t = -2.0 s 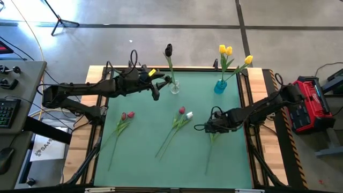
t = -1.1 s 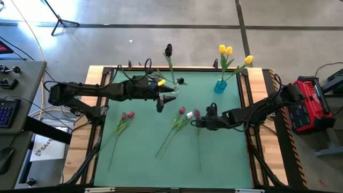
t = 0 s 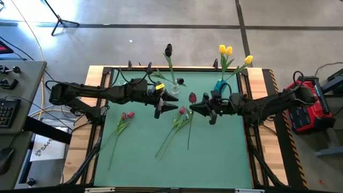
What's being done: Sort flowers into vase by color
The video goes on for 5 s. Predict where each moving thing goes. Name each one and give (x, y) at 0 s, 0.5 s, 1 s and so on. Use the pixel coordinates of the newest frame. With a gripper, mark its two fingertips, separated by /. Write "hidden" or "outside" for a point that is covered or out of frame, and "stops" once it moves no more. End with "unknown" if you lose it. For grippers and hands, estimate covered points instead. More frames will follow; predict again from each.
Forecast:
red tulip: (191, 116) (182, 107) (178, 100) (173, 94) (155, 83) (134, 70) (118, 61) (121, 66) stops
robot's left gripper: (178, 100)/(178, 107) (182, 105)/(182, 111) (180, 100)/(181, 104) (178, 101)/(178, 102) (142, 74)/(142, 74) (118, 59)/(118, 59) (118, 63)/(119, 63) (119, 69)/(124, 70) (121, 70)/(125, 71) (120, 72)/(124, 73) (121, 74)/(125, 76)
robot's right gripper: (190, 107)/(190, 107) (182, 99)/(182, 99) (178, 93)/(178, 93) (179, 91)/(179, 89) (195, 85)/(198, 82) (193, 87)/(196, 83) (193, 87)/(196, 84) (206, 96)/(210, 94) (204, 109)/(209, 108) (209, 119)/(213, 119) (206, 122)/(210, 122)

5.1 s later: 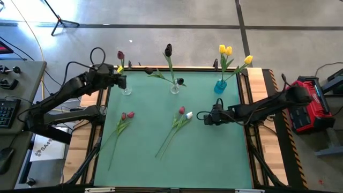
robot's left gripper: (122, 75)/(126, 76) (128, 74)/(131, 75) (131, 94)/(132, 95) (127, 103)/(128, 104) (126, 100)/(127, 101) (126, 98)/(127, 99) (126, 97)/(127, 98) (124, 91)/(125, 92) (123, 90)/(125, 91) (123, 86)/(125, 88) (122, 84)/(124, 85)
robot's right gripper: (205, 122)/(209, 122) (202, 126)/(205, 126) (198, 127)/(201, 126) (196, 125)/(199, 125) (196, 124)/(199, 124) (196, 124)/(199, 124) (195, 125)/(198, 125) stops

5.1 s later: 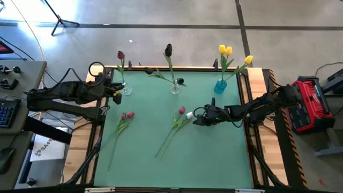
red tulip: (117, 130) (117, 130) (117, 130) (117, 130) (117, 130) (117, 130) (116, 130) (116, 131) (123, 129) (129, 120) (132, 108)
red tulip: (118, 136) (118, 136) (118, 136) (118, 136) (118, 136) (118, 136) (117, 136) (116, 136) (122, 134) (128, 125) (133, 112)
robot's left gripper: (122, 84)/(124, 85) (120, 77)/(124, 80) (115, 74)/(118, 77) (120, 115)/(123, 117) (136, 119)/(139, 121) (128, 120)/(131, 122) (122, 121)/(125, 123) (121, 124)/(122, 125) (125, 124)/(125, 124) (138, 115)/(138, 115) (143, 95)/(143, 95)
robot's right gripper: (193, 123)/(196, 123) (192, 122)/(195, 122) (188, 118)/(189, 118) (188, 117)/(189, 117) (187, 117)/(188, 117) (192, 124)/(194, 123) (192, 124)/(194, 123) (192, 123)/(194, 122) (192, 125)/(195, 124) stops

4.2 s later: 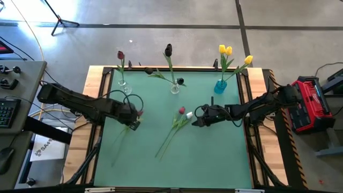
red tulip: (127, 127) (130, 115) (133, 103) (137, 96) (144, 109) (151, 121) (151, 121) (151, 121) (151, 121) (151, 122) (151, 111)
red tulip: (125, 133) (130, 120) (135, 107) (140, 99) (146, 111) (152, 123) stops
robot's left gripper: (132, 122)/(132, 122) (141, 107)/(141, 107) (140, 91)/(140, 91) (139, 89)/(139, 89) (141, 101)/(142, 102) (136, 107)/(138, 109) (135, 114)/(137, 116) (143, 118)/(144, 121) (145, 122)/(146, 125) (148, 125)/(148, 125) (152, 118)/(152, 118)
robot's right gripper: (192, 124)/(195, 124) (193, 125)/(195, 125) (193, 129)/(196, 128) (194, 129)/(196, 128) (194, 128)/(196, 127) (194, 128)/(196, 128) (195, 127)/(198, 126) (195, 128)/(198, 127) stops

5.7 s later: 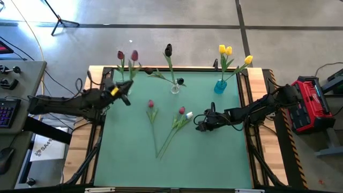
red tulip: (132, 72) (114, 60) (109, 58) (111, 56) (113, 56) (118, 62) (121, 66) stops
robot's left gripper: (133, 81)/(133, 81) (118, 67)/(118, 67) (113, 62)/(113, 62) (116, 61)/(116, 61) (118, 62)/(118, 62) (120, 63)/(123, 65) (122, 65)/(128, 68) (120, 71)/(125, 74) (120, 83)/(124, 85) (130, 100)/(132, 100) (141, 107)/(144, 107)

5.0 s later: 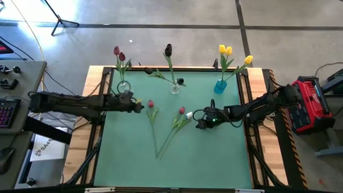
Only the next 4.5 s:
red tulip: (153, 123) (153, 123) (155, 123) (153, 121) (146, 105) (124, 82) (108, 68) (114, 66) (115, 64) (116, 70)
robot's left gripper: (141, 107)/(144, 107) (149, 112)/(151, 112) (153, 113)/(155, 113) (155, 112)/(155, 112) (153, 97)/(153, 97) (123, 72)/(123, 72) (105, 60)/(105, 60) (113, 57)/(113, 57) (113, 56)/(113, 56) (117, 68)/(121, 69)

